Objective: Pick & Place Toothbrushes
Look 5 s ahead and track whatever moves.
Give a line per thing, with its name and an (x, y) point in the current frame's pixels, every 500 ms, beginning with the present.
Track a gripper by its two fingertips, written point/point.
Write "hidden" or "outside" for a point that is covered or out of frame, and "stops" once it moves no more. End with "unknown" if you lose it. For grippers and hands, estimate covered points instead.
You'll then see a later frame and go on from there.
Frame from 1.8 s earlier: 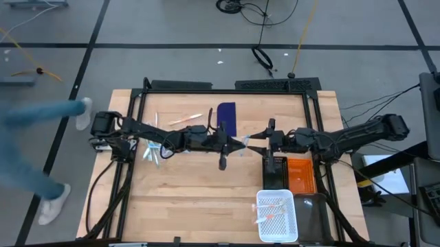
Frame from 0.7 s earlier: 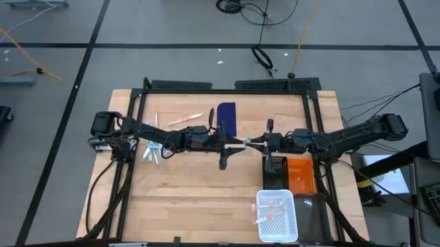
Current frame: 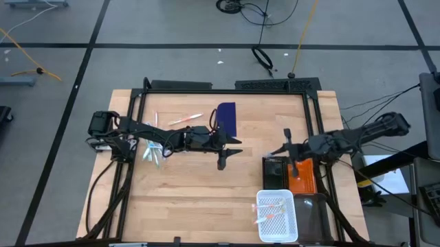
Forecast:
blue wrapped toothbrush: (269, 158) (272, 168) (271, 169) (263, 170) (245, 170) (245, 170) (245, 170) (245, 170) (245, 170) (247, 172) (247, 174)
robot's left gripper: (242, 143)/(243, 150) (242, 142)/(243, 150) (242, 142)/(243, 150) (242, 142)/(243, 150) (241, 144)/(242, 151) (234, 154)/(237, 160) (236, 160)/(240, 165) (239, 163)/(243, 168) (241, 167)/(244, 171) (243, 168)/(247, 173) (245, 171)/(245, 171)
robot's right gripper: (269, 157)/(269, 156) (275, 166)/(274, 166) (274, 169)/(273, 166) stops

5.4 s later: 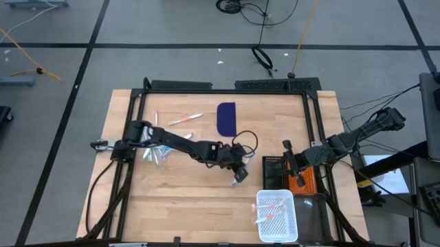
blue wrapped toothbrush: (243, 169) (242, 169) (242, 169) (242, 168) (242, 164) (247, 155) (258, 146) (262, 149) (263, 147) (264, 148) (270, 153)
robot's left gripper: (245, 164)/(245, 164) (242, 164)/(242, 165) (241, 163)/(245, 168) (240, 165)/(244, 171) (243, 168)/(243, 168) (245, 151)/(245, 151) (257, 147)/(257, 147) (260, 150)/(260, 150) (260, 149)/(260, 150) (259, 146)/(260, 152) (250, 139)/(252, 147)
robot's right gripper: (274, 171)/(272, 165) (274, 171)/(272, 165) (273, 172)/(271, 166) (273, 172)/(271, 166) (272, 170)/(270, 164) (272, 170)/(270, 164) (268, 159)/(268, 152) (265, 151)/(265, 145) (265, 145)/(265, 144) (265, 144)/(265, 144) (271, 151)/(271, 151)

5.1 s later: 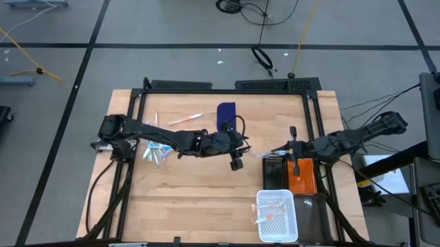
blue wrapped toothbrush: (271, 154) (277, 162) (281, 163) (280, 169) (272, 176) (269, 177) stops
orange wrapped toothbrush: (186, 119) (186, 119) (186, 119) (186, 119) (186, 119) (186, 119) (186, 119) (186, 119) (186, 119) (187, 118) (198, 115)
robot's left gripper: (249, 139)/(251, 147) (246, 135)/(248, 143) (246, 134)/(248, 141) (246, 134)/(248, 141) (244, 134)/(247, 142) (239, 131)/(242, 138) (206, 117)/(209, 122) (187, 117)/(190, 122) (180, 119)/(184, 124) (184, 122)/(184, 123) (194, 118)/(194, 118)
robot's right gripper: (272, 152)/(272, 151) (277, 160)/(277, 160) (284, 158)/(284, 158) (283, 161)/(282, 158) (283, 169)/(282, 162) (278, 171)/(277, 165) (273, 171)/(271, 165) stops

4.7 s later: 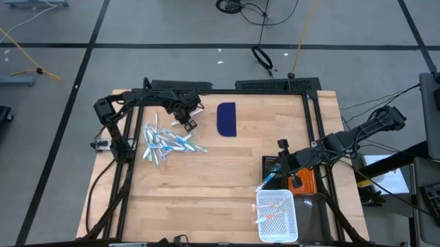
orange wrapped toothbrush: (187, 117) (206, 113) (226, 132) (236, 147) (241, 147) (241, 146) (241, 146) (242, 145) (253, 148) (267, 170) (277, 202)
robot's left gripper: (185, 121)/(185, 121) (204, 119)/(204, 119) (226, 135)/(226, 135) (239, 149)/(239, 149) (248, 148)/(248, 148) (248, 146)/(248, 146) (248, 144)/(248, 144) (247, 139)/(248, 143) (239, 138)/(241, 144) stops
robot's right gripper: (270, 172)/(269, 166) (269, 172)/(267, 166) (259, 162)/(259, 156) (254, 150)/(254, 144) (248, 145)/(249, 139) (247, 144)/(247, 139) (245, 144)/(245, 143) (245, 144)/(245, 144) (253, 147)/(253, 147) (262, 171)/(262, 171) (278, 208)/(278, 208)

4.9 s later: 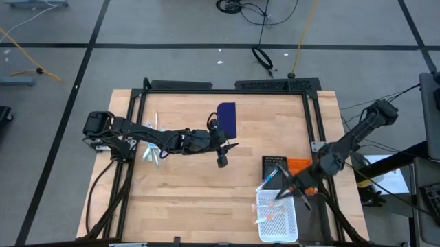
orange wrapped toothbrush: (277, 198) (278, 220) (278, 219) (276, 221) (274, 225) stops
robot's left gripper: (237, 137)/(239, 143) (237, 137)/(239, 143) (237, 137)/(239, 143) (237, 136)/(239, 142) (234, 136)/(236, 142) (201, 124)/(204, 128) (188, 125)/(191, 129) (186, 134)/(189, 138) (187, 134)/(189, 138) (188, 136)/(188, 136) (191, 130)/(191, 130)
robot's right gripper: (276, 200)/(276, 200) (280, 222)/(280, 222) (279, 221)/(279, 221) (279, 221)/(278, 219) (278, 217)/(274, 211) (262, 178)/(261, 173) (255, 154)/(255, 148) (254, 148)/(254, 143) stops

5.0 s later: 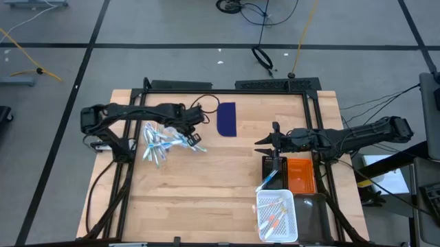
purple wrapped toothbrush: (178, 139) (187, 128) (209, 129) (230, 132) (242, 136) (245, 136) (254, 143) (265, 151) (276, 160) (290, 169) (298, 170)
blue wrapped toothbrush: (182, 139) (195, 151) stops
blue wrapped toothbrush: (166, 143) (168, 154) stops
robot's left gripper: (191, 130)/(191, 130) (201, 118)/(201, 118) (217, 120)/(217, 120) (234, 127)/(234, 127) (244, 133)/(244, 133) (245, 133)/(245, 133) (245, 133)/(245, 133) (241, 130)/(242, 133) stops
robot's right gripper: (255, 149)/(255, 144) (255, 149)/(255, 144) (254, 148)/(254, 143) (252, 147)/(252, 142) (249, 142)/(249, 135) (244, 140)/(245, 132) (244, 136)/(244, 136) (254, 142)/(254, 141) (275, 157)/(275, 157) (292, 169)/(292, 168) (302, 171)/(302, 171)

